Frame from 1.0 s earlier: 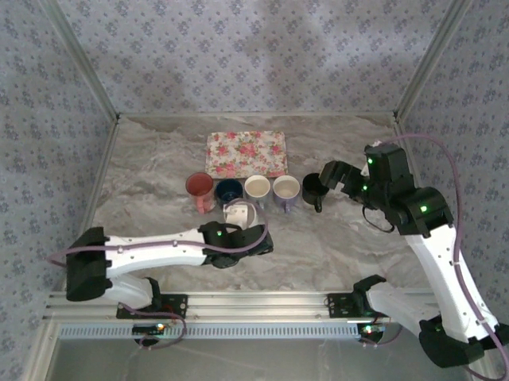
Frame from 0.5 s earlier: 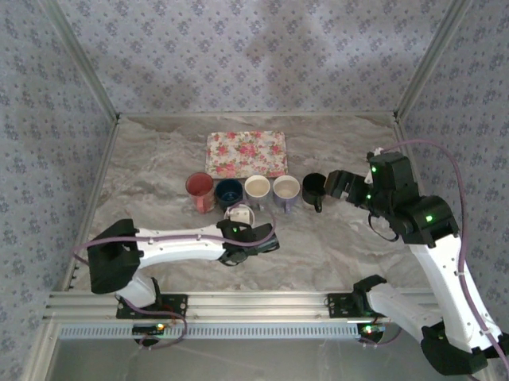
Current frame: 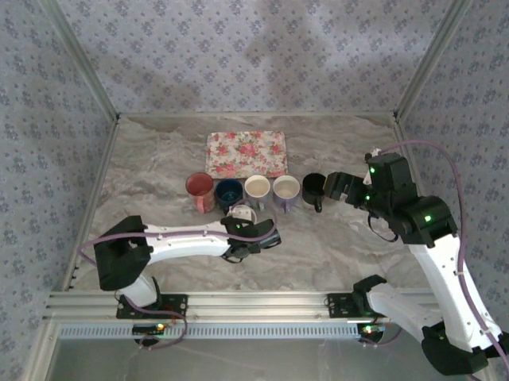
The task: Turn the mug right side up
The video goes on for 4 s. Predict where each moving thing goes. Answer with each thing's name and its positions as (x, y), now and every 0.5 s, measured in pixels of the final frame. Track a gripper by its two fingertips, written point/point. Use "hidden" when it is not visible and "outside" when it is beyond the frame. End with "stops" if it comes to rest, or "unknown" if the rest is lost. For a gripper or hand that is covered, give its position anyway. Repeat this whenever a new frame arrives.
robot's left gripper: (240, 240)/(245, 239) (240, 238)/(249, 238) (225, 236)/(255, 234) (204, 189)/(236, 186) (122, 187)/(150, 176) (130, 194)/(156, 185) (140, 186)/(167, 181) stops
robot's right gripper: (332, 183)/(363, 192) (330, 183)/(361, 192) (329, 184)/(361, 191) (325, 168)/(358, 171) (335, 127)/(367, 134) (352, 197)/(379, 203) (341, 184)/(368, 187) (344, 181)/(372, 184) (345, 181)/(372, 185)

